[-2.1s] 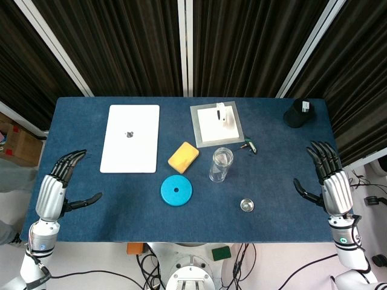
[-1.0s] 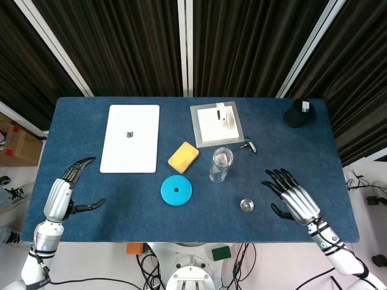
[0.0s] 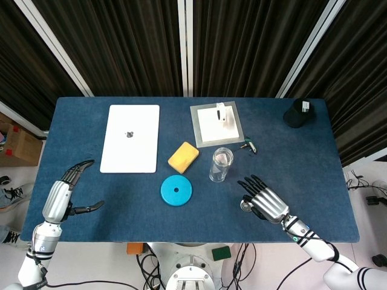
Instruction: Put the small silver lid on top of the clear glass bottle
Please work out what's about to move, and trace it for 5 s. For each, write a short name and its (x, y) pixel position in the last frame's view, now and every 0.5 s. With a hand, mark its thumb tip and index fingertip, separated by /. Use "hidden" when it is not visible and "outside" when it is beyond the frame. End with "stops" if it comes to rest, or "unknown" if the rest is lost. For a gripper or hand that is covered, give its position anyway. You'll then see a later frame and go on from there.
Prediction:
small silver lid: (247, 205) (247, 205) (248, 207) (249, 207) (249, 207) (252, 197) (248, 174) (238, 158) (230, 154) (228, 153) (225, 155)
right robot hand: (252, 208)/(244, 199) (252, 208)/(244, 199) (250, 208)/(244, 199) (250, 208)/(244, 199) (249, 207)/(243, 199) (253, 199)/(247, 191) (249, 176)/(244, 169) (238, 161)/(233, 153) (231, 156)/(226, 149) (228, 154)/(223, 146) (225, 156)/(220, 149)

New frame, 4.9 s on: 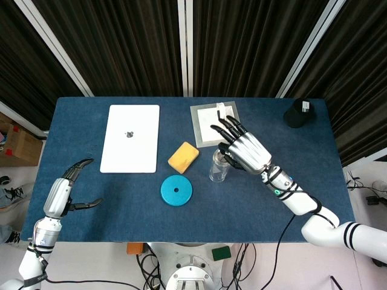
left robot hand: (102, 199)/(94, 159) (102, 199)/(93, 159) (101, 199)/(93, 159) (101, 199)/(93, 159) (101, 200)/(92, 160) (100, 200)/(92, 160) (100, 200)/(92, 160) (100, 201)/(92, 161) (100, 201)/(91, 161) (98, 201)/(89, 161) (88, 205)/(79, 167)
right robot hand: (225, 156)/(220, 149) (224, 156)/(219, 149) (223, 156)/(218, 149) (224, 157)/(218, 149) (223, 158)/(217, 150) (223, 158)/(217, 150) (224, 158)/(218, 150) (225, 158)/(217, 149) (227, 160)/(209, 135) (252, 165)/(239, 134) (304, 190)/(304, 158)

